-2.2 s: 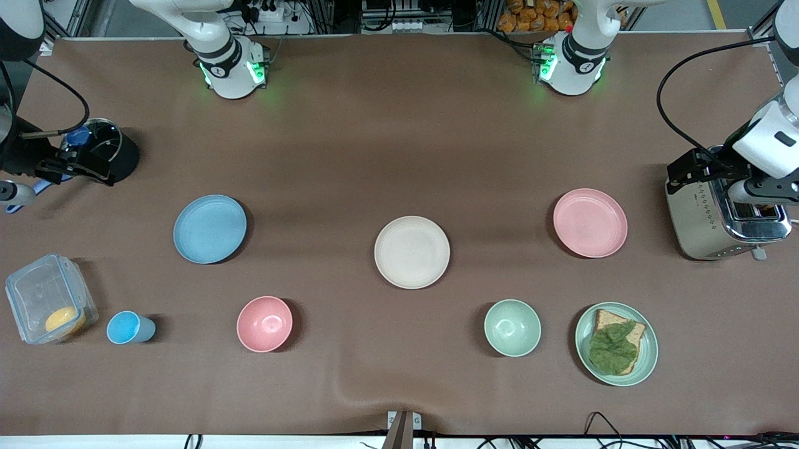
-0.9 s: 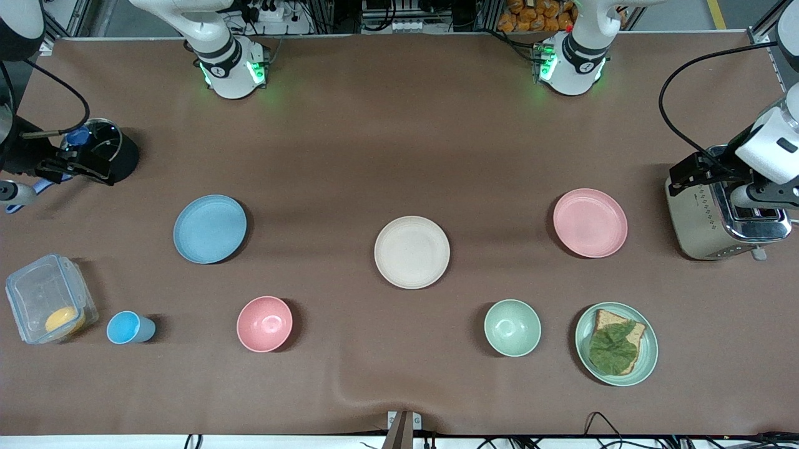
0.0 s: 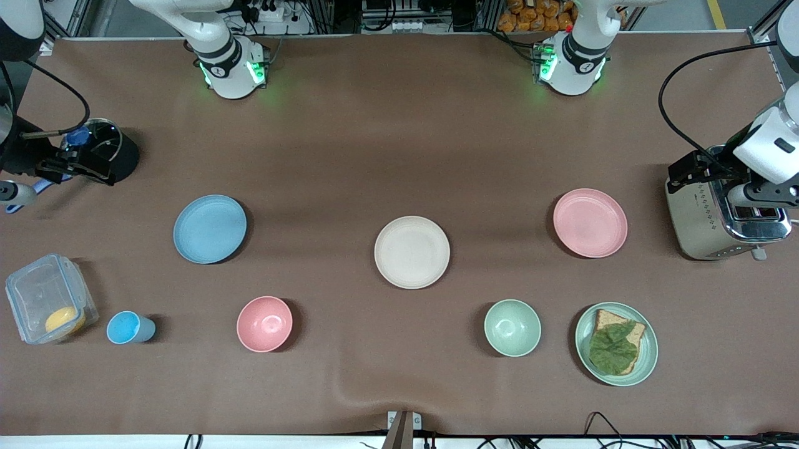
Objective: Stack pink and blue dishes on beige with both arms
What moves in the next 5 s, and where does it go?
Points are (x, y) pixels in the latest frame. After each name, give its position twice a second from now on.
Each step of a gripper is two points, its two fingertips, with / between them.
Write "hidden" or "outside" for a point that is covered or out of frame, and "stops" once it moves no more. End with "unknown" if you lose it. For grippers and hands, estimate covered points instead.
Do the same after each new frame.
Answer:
blue plate: (210, 229) (210, 229) (210, 229) (210, 229) (210, 229) (210, 229) (210, 229) (213, 223) (231, 216) (298, 221) (308, 225)
pink plate: (591, 223) (591, 223) (591, 223) (591, 223) (591, 223) (590, 223) (589, 223) (582, 223) (554, 225) (502, 228) (466, 241)
robot's left gripper: (671, 190)/(721, 193) (672, 190)/(722, 192) (671, 194)/(719, 195) (634, 223)/(670, 221) (613, 233)/(645, 233) (607, 232)/(634, 235) (609, 229)/(618, 231) (611, 227)/(615, 228) (589, 228)/(590, 229) (528, 229)/(530, 230) (498, 244)/(499, 245)
robot's right gripper: (63, 180)/(112, 181) (64, 180)/(112, 181) (68, 181)/(116, 182) (108, 213)/(148, 214) (121, 224)/(152, 218) (156, 227)/(180, 222) (173, 227)/(188, 224) (184, 226)/(184, 226) (193, 221)/(194, 221) (271, 220)/(272, 220) (268, 224)/(268, 224)

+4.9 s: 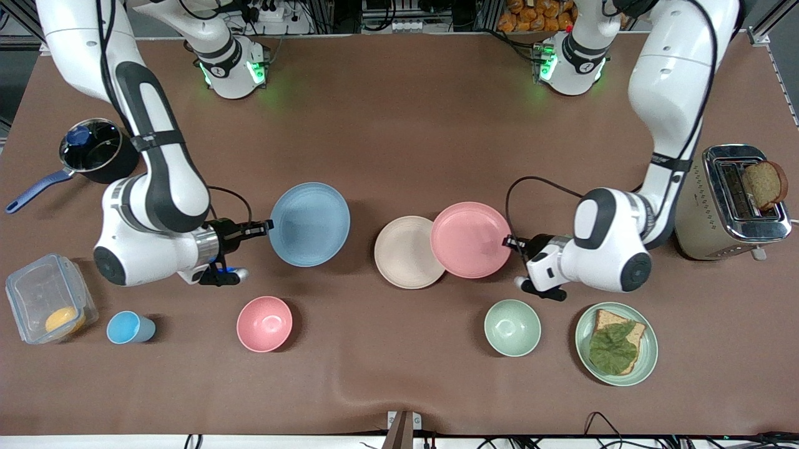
blue plate: (310, 224) (302, 225) (298, 225) (300, 224) (309, 223) (354, 229) (398, 238) (411, 243) stops
pink plate: (471, 239) (435, 254) (413, 261) (411, 256) (412, 251) (412, 251) (412, 251) hidden hidden hidden hidden
robot's left gripper: (503, 242)/(504, 243) (460, 255)/(461, 256) (445, 258)/(447, 259) (441, 249)/(443, 249) (439, 246)/(453, 247) (484, 262)/(519, 268) (577, 268)/(619, 275) (622, 219)/(671, 225) (642, 190)/(693, 194) (646, 175)/(697, 177) (640, 172)/(690, 176)
robot's right gripper: (271, 223)/(272, 223) (259, 225)/(259, 225) (261, 224)/(261, 224) (262, 224)/(263, 224) (265, 223)/(266, 223) (313, 225)/(314, 225) (365, 235)/(366, 235) (371, 240)/(378, 241) (344, 250)/(371, 251) (242, 259)/(273, 257) (142, 251)/(179, 246)

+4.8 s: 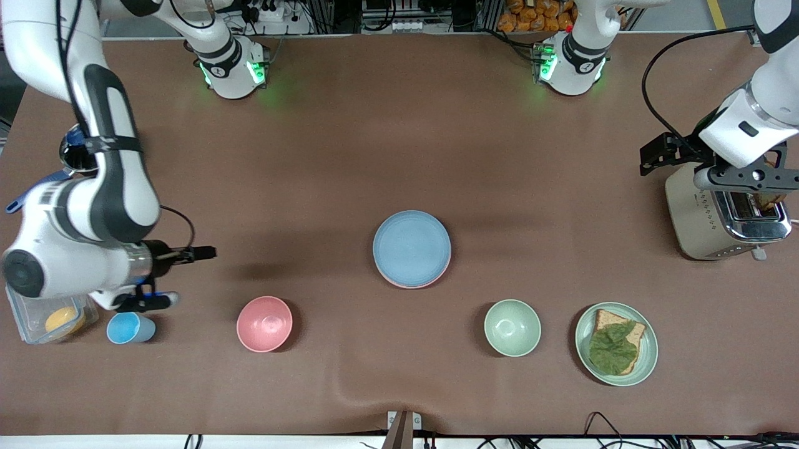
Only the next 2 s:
robot's right gripper: (178, 256)/(212, 252) (107, 240)/(148, 236) (56, 180)/(105, 175) (66, 170)/(114, 164) (62, 164)/(110, 158)

